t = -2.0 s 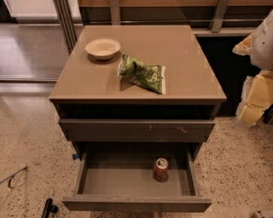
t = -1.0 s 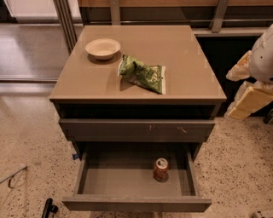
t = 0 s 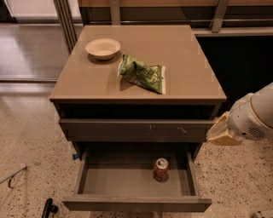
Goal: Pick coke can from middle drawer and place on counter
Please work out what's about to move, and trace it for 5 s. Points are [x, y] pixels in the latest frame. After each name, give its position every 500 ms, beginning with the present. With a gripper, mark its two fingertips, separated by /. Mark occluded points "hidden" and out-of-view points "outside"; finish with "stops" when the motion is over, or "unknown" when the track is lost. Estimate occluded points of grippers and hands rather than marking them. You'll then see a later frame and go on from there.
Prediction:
robot gripper with yellow fingers: [207, 136]/[208, 140] [206, 142]/[206, 145] [193, 156]/[193, 159] [179, 166]/[179, 170] [179, 166]/[179, 170] [176, 168]/[176, 171] [175, 168]/[176, 171] [173, 169]/[173, 173] [171, 171]/[171, 175] [174, 161]/[172, 187] [173, 157]/[170, 189]

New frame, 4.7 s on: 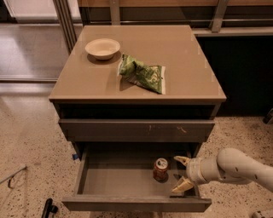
red coke can: [161, 169] [161, 169] [161, 169] [161, 169] [161, 169] [161, 169] [162, 168] [162, 162] [161, 152] [167, 137] [173, 121]
robot gripper with yellow fingers: [174, 158]/[172, 191] [173, 157]/[169, 188] [170, 156]/[164, 184] [166, 155]/[160, 180] [164, 156]/[159, 178] [162, 157]/[158, 175] [162, 155]/[158, 172] [162, 149]/[158, 167] [161, 138]/[157, 159] [168, 120]/[162, 141] [175, 102]/[168, 123]

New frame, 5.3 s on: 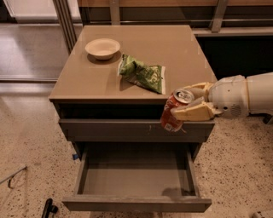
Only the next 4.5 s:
red coke can: [177, 110] [178, 107] [178, 98] [179, 86] [180, 80] [183, 76] [186, 72] stops
robot gripper with yellow fingers: [179, 91]/[172, 112] [181, 88]/[173, 108] [181, 79]/[173, 98] [181, 68]/[172, 85] [181, 64]/[173, 79] [184, 60]/[176, 75] [187, 56]/[179, 70] stops

